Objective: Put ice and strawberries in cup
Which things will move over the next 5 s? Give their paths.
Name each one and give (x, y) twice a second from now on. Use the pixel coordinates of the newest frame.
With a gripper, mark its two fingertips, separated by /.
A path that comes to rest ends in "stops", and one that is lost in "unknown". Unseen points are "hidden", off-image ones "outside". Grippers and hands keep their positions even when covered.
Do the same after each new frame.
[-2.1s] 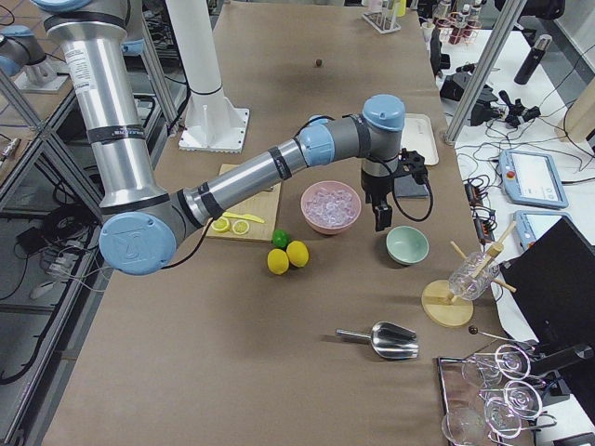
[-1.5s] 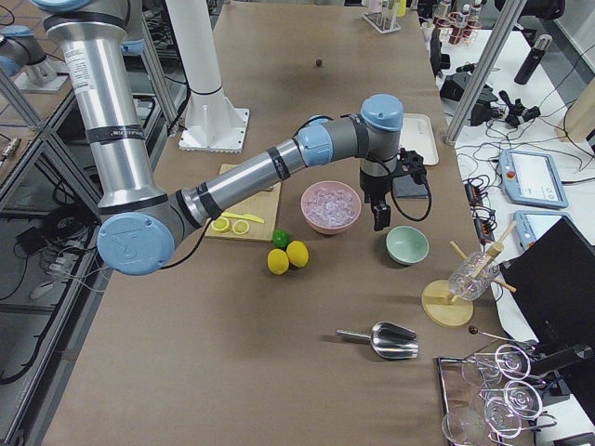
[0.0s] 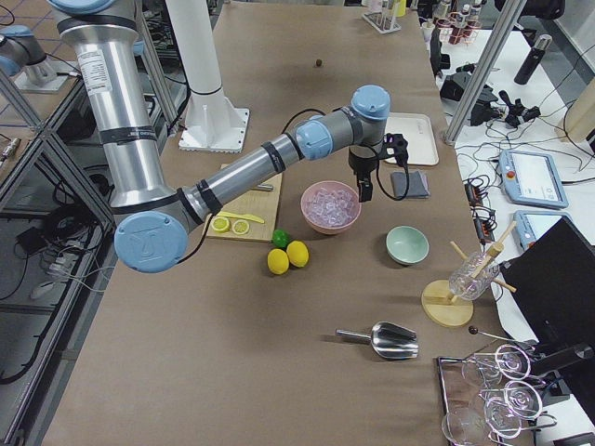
clear ice cube: (335, 205) (335, 205) (335, 205) (335, 205) (335, 205) (335, 205) (336, 202) (345, 179) (353, 157) (355, 138) (344, 127)
robot's right gripper: (356, 174)/(361, 199) (341, 171)/(346, 192) (332, 181)/(337, 198) (329, 192)/(335, 207) (327, 197)/(331, 209) (327, 199)/(331, 209) (332, 200)/(335, 205) (345, 181)/(347, 187) (354, 136)/(357, 142) (347, 106)/(350, 111) (338, 105)/(342, 109)

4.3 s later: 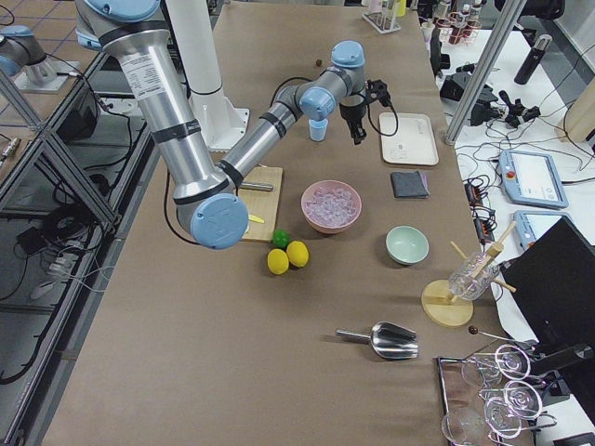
clear ice cube: (359, 142) (348, 131) (338, 120) (327, 109) hidden hidden hidden hidden hidden hidden hidden
robot's right gripper: (349, 111)/(353, 117) (342, 106)/(346, 111) (330, 102)/(334, 107) (321, 104)/(325, 108) (319, 110)/(323, 114) (318, 112)/(322, 116) (315, 104)/(328, 118) (332, 109)/(346, 126) (353, 124)/(366, 142) (351, 151)/(362, 172) (339, 176)/(350, 195)

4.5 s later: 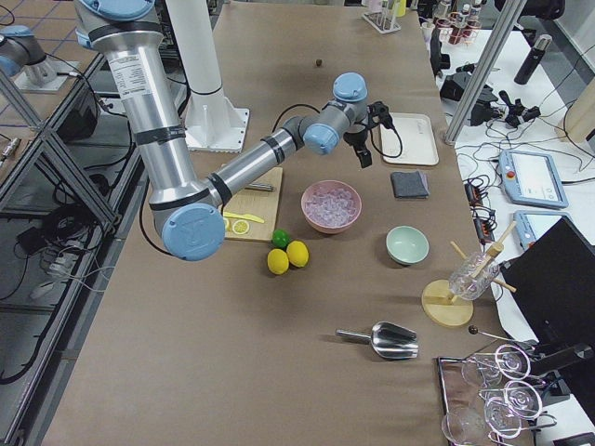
clear ice cube: (334, 208) (334, 208) (334, 208) (334, 208) (334, 208) (334, 208) (336, 206) (339, 202) (342, 199) (356, 168) (360, 134)
robot's right gripper: (352, 148)/(363, 169) (340, 175)/(351, 194) (333, 182)/(344, 201) (331, 188)/(340, 204) (326, 191)/(335, 206) (323, 195)/(331, 208) (324, 199)/(330, 207) (329, 200)/(332, 205) (338, 192)/(341, 197) (351, 164)/(355, 169) (354, 127)/(358, 132)

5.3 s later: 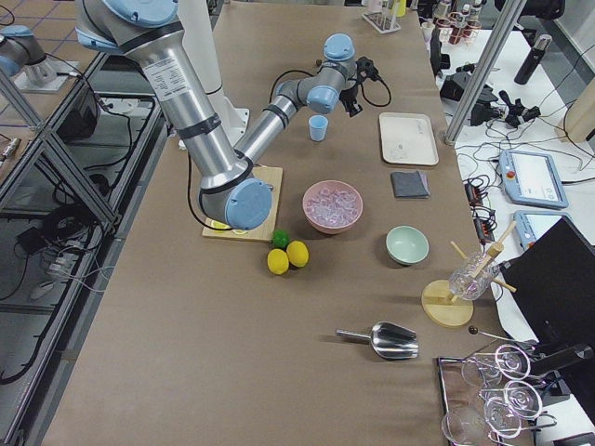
clear ice cube: (356, 114) (345, 111) (335, 107) (329, 109) (328, 114) hidden hidden hidden hidden hidden hidden
robot's right gripper: (349, 111)/(352, 115) (334, 99)/(337, 102) (325, 99)/(329, 102) (321, 109)/(325, 112) (321, 114)/(324, 118) (318, 113)/(325, 120) (324, 109)/(337, 124) (341, 115)/(353, 133) (339, 137)/(350, 157) (332, 162)/(341, 182) (334, 184)/(342, 204)

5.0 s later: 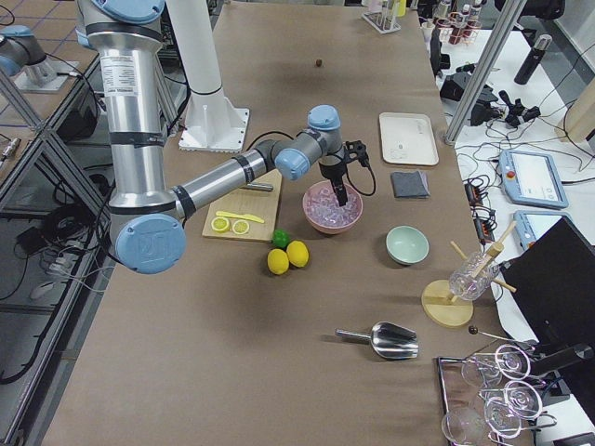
clear ice cube: (339, 218) (339, 218) (339, 218) (339, 218) (339, 218) (339, 218) (340, 218) (342, 216) (347, 212) (354, 196) (362, 159)
robot's right gripper: (335, 185)/(342, 204) (333, 197)/(341, 215) (330, 204)/(337, 220) (328, 208)/(334, 222) (329, 209)/(334, 219) (331, 209)/(336, 219) (333, 209)/(338, 219) (337, 211)/(340, 218) (340, 213)/(343, 218) (348, 196)/(351, 201) (357, 158)/(361, 163)

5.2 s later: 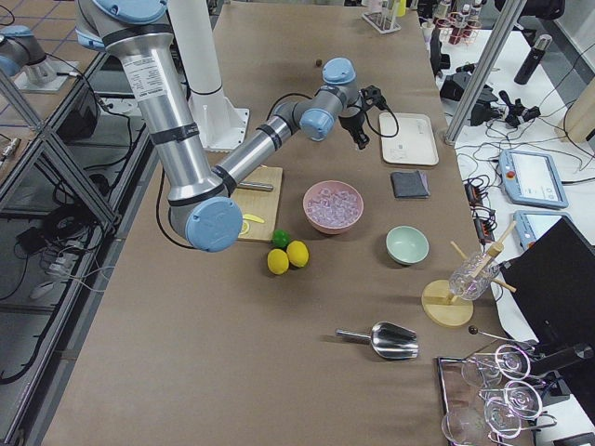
clear ice cube: (364, 148) (350, 127) (339, 113) (334, 114) (329, 114) hidden hidden hidden hidden hidden hidden
robot's left gripper: outside/(350, 8) outside/(349, 8) outside/(348, 8) outside/(347, 8) outside/(347, 8) outside/(347, 8) (351, 1)/(346, 9) (354, 4)/(349, 11) (355, 20)/(350, 27) (353, 31)/(348, 39) (349, 39)/(344, 47)
robot's right gripper: (358, 146)/(362, 152) (346, 119)/(351, 125) (331, 108)/(335, 113) (324, 107)/(328, 112) (321, 109)/(326, 113) (319, 111)/(325, 117) (325, 107)/(339, 120) (349, 120)/(365, 135) (363, 144)/(380, 163) (368, 167)/(385, 187) (370, 172)/(387, 193)

